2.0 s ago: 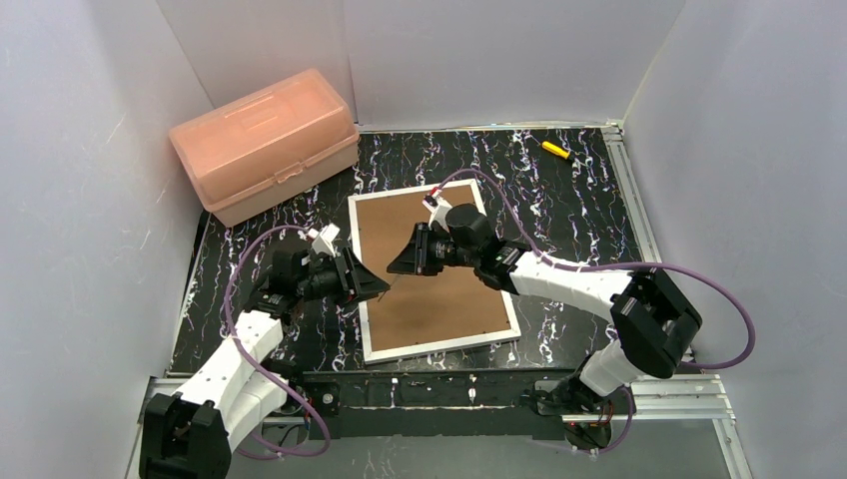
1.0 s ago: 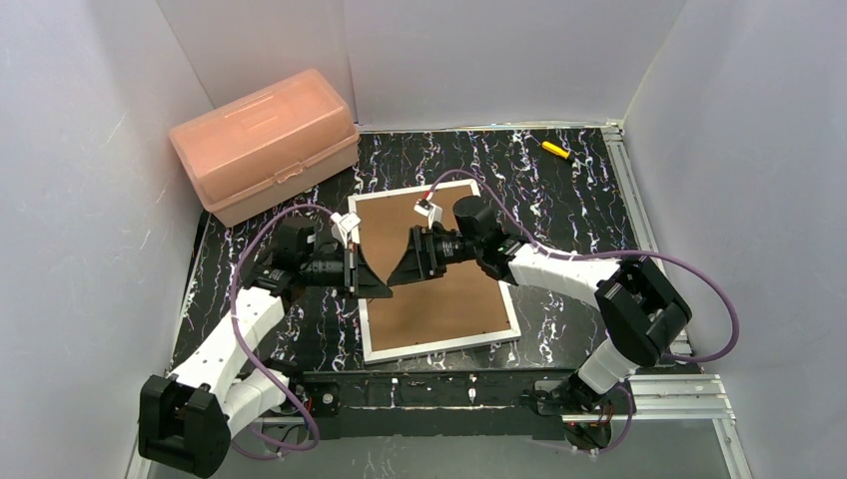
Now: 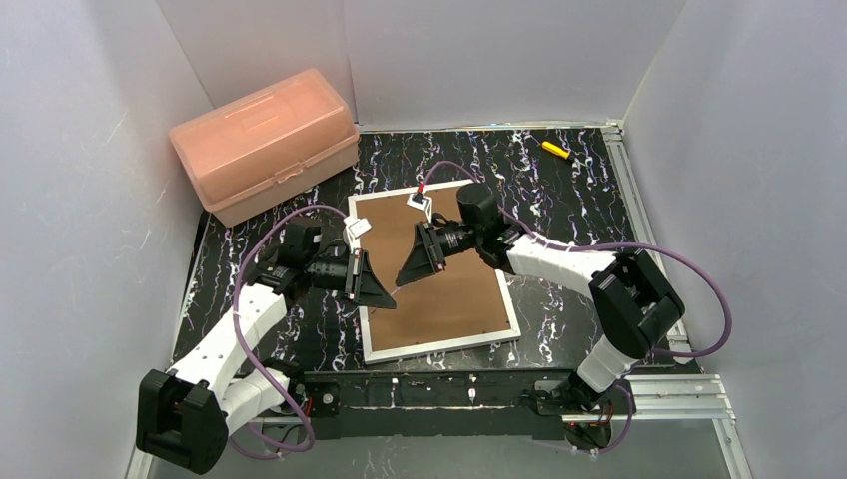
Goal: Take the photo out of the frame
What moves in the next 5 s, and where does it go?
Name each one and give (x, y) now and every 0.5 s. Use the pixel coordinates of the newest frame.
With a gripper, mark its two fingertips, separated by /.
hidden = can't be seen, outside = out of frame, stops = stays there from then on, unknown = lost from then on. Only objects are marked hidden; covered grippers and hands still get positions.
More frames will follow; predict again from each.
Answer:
white picture frame with brown backing: (427, 267) (427, 267) (427, 267) (427, 267) (427, 267) (427, 267) (427, 267) (427, 267) (427, 266) (439, 266) (460, 268)
thin metal screwdriver: (400, 284) (414, 265) (438, 253) (460, 249) (475, 259) (473, 268) (472, 271) (472, 272) (469, 268) (459, 246) (440, 233)
robot's left gripper: (396, 305)/(396, 305) (377, 294)/(391, 292) (332, 277)/(354, 268) (337, 272)/(355, 261) (342, 264)/(359, 255) (342, 265)/(358, 257) (343, 266)/(359, 258) (344, 269)/(360, 261) (356, 264)/(361, 262) (372, 263)/(375, 262) (394, 260)/(397, 260)
robot's right gripper: (395, 282)/(397, 281) (411, 262)/(412, 262) (441, 233)/(443, 234) (458, 242)/(460, 243) (478, 247)/(481, 246) (471, 263)/(474, 262) (473, 268)/(476, 267) (472, 269)/(475, 269) (470, 266)/(473, 266) (459, 242)/(462, 242) (439, 228)/(441, 228)

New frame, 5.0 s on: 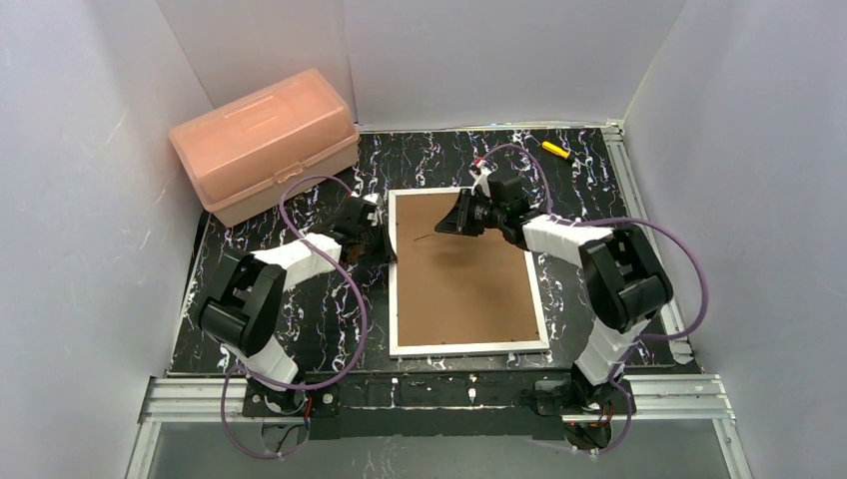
thin metal screwdriver: (438, 232) (432, 218) (426, 218) (425, 217) (423, 217) (423, 217) (423, 214) (417, 205) (404, 197) (400, 198) (399, 205)
robot's left gripper: (395, 261)/(398, 260) (392, 263)/(401, 261) (385, 253)/(391, 250) (388, 248)/(394, 245) (382, 230)/(387, 227) (392, 221)/(392, 221) stops
robot's right gripper: (438, 227)/(440, 227) (430, 215)/(432, 216) (425, 214)/(427, 215) (424, 213)/(426, 214) (423, 213)/(425, 214) (423, 211)/(425, 212) (421, 210)/(423, 210) (412, 197)/(415, 197) (397, 188)/(400, 188) stops

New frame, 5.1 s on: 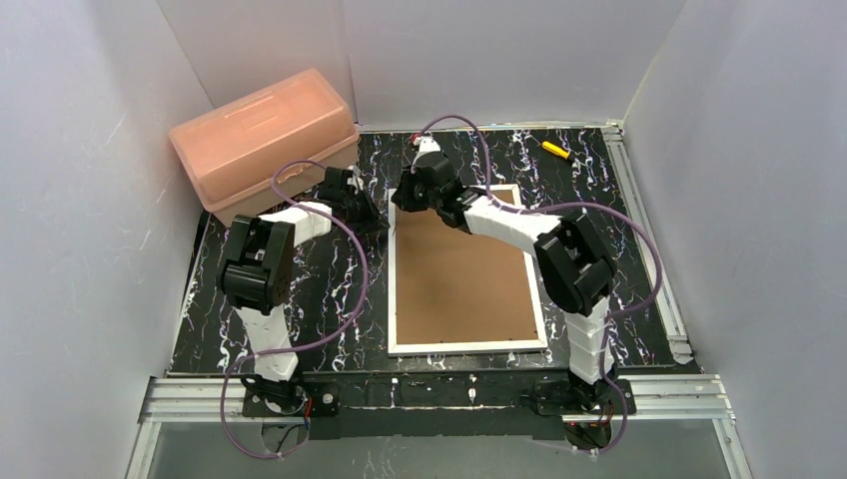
thin metal screwdriver: (398, 206) (424, 215) (429, 211) (428, 230) (445, 251) (454, 265) (454, 276) (454, 277) (459, 273) (467, 267) hidden
robot's left gripper: (391, 225)/(391, 225) (388, 235)/(398, 231) (420, 240)/(428, 241) (425, 257)/(425, 257) (429, 275)/(429, 275) (432, 288)/(432, 288) (433, 290)/(433, 290) (435, 292)/(435, 292) (424, 270)/(434, 295) (366, 256)/(402, 262) (370, 250)/(404, 249)
robot's right gripper: (395, 196)/(399, 196) (421, 201)/(424, 201) (418, 201)/(421, 200) (420, 227)/(437, 224) (447, 257)/(468, 253) (450, 267)/(465, 265) (451, 279)/(461, 279) (445, 279)/(451, 279) (454, 275)/(456, 275) (467, 267)/(470, 267) (508, 254)/(512, 255)

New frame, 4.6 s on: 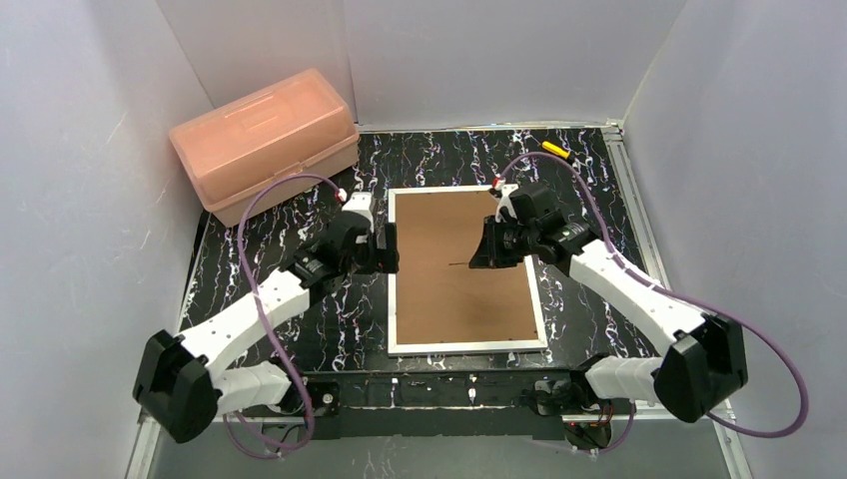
white picture frame with brown backing: (461, 269) (461, 269) (461, 269) (461, 269) (458, 269) (447, 270) (433, 269) (432, 263) (431, 257) stops
thin metal screwdriver: (472, 263) hidden hidden hidden hidden hidden hidden hidden hidden (524, 229) (522, 230)
robot's left gripper: (363, 255)/(399, 255) (374, 241)/(407, 239) (366, 258)/(392, 252) (352, 303)/(361, 299) (368, 332)/(377, 328) (384, 348)/(393, 345) (423, 345)/(432, 343) (458, 320)/(474, 319) (369, 250)/(388, 245) (330, 235)/(358, 218) (340, 231)/(354, 222)
robot's right gripper: (472, 263)/(475, 263) (521, 255)/(525, 255) (544, 252)/(548, 253) (535, 208)/(538, 210) (525, 206)/(528, 208) (495, 199)/(498, 200) (432, 199)/(435, 199) (519, 180)/(523, 181) (527, 223)/(531, 224) (520, 229)/(523, 230) (521, 229)/(524, 230)

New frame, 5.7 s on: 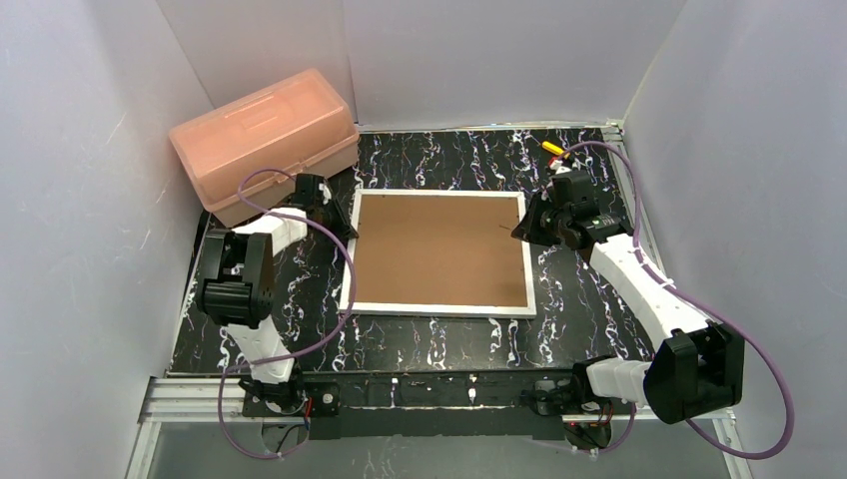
white picture frame with brown backing: (439, 251) (464, 261) stops
thin metal screwdriver: (519, 233) (462, 260) (434, 280) (421, 288) (413, 287) stops
robot's left gripper: (354, 238)/(358, 235) (373, 263)/(380, 259) (364, 274)/(377, 267) (368, 289)/(377, 283) (369, 292)/(379, 285) (369, 292)/(379, 286) (370, 292)/(378, 288) (372, 293)/(378, 290) stops
robot's right gripper: (515, 233)/(519, 233) (462, 260)/(464, 261) (429, 284)/(431, 284) (421, 288)/(423, 289) (413, 287)/(415, 287) (411, 287)/(413, 287) (415, 286)/(417, 287) (414, 285)/(416, 286) stops

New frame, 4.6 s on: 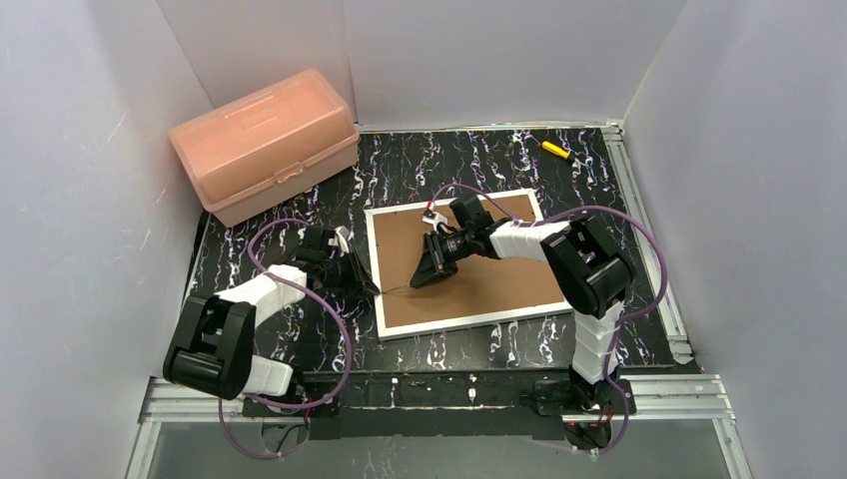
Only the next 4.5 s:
thin metal screwdriver: (412, 284) (409, 281) (402, 273) (396, 268) (389, 263) (401, 262) (414, 261) (406, 257) (400, 257) (399, 269)
robot's left gripper: (377, 294)/(380, 292) (378, 293)/(379, 292) (378, 293)/(379, 292) (378, 293)/(379, 292) (378, 293)/(379, 292) (374, 292)/(376, 291) (370, 290)/(382, 284) (385, 290)/(397, 287) (384, 288)/(393, 286) (376, 293)/(384, 291)
robot's right gripper: (411, 285)/(413, 285) (408, 282)/(410, 282) (399, 274)/(401, 275) (380, 262)/(384, 262) (380, 265)/(384, 264) (403, 243)/(407, 242) (409, 255)/(413, 255) (398, 251)/(401, 251) (393, 254)/(396, 254) (395, 265)/(398, 265)

